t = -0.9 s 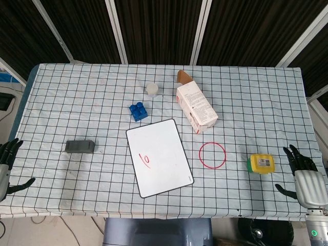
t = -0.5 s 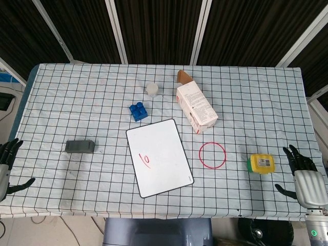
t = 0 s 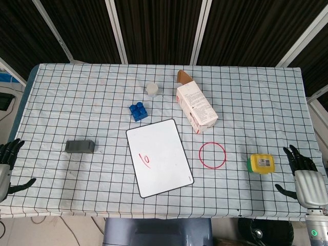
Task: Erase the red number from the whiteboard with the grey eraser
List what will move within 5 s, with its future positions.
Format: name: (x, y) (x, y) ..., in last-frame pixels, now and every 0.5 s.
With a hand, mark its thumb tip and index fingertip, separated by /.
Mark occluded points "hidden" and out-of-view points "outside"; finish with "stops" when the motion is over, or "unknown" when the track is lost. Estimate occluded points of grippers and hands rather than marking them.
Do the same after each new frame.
grey eraser: (80, 147) (80, 147) (80, 147) (80, 147) (80, 147) (80, 147) (80, 147) (80, 147) (84, 144) (112, 137) (138, 146)
left robot hand: (35, 179)/(24, 141) (49, 175)/(45, 137) (64, 162)/(68, 127) (70, 157)/(78, 129) (74, 155)/(81, 135) (77, 154)/(85, 137) (78, 153)/(84, 139) (78, 153)/(84, 140) (82, 151)/(88, 137) (108, 144)/(116, 130) (132, 152)/(143, 138)

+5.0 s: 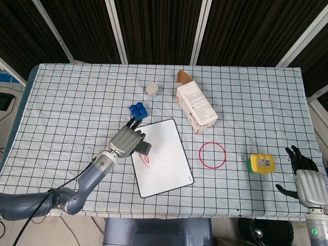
grey eraser: (138, 146) (145, 150) (148, 154) (147, 160) (149, 166) (150, 159) (145, 149) (130, 136) (105, 129) (83, 135) (84, 138)
left robot hand: (132, 152)/(143, 138) (139, 156)/(150, 142) (141, 159)/(153, 146) (140, 165)/(152, 152) (142, 170)/(155, 158) (144, 164)/(156, 152) (140, 155)/(150, 142) (127, 143)/(135, 129) (103, 137)/(109, 122) (82, 142)/(87, 128) (81, 148)/(91, 125)

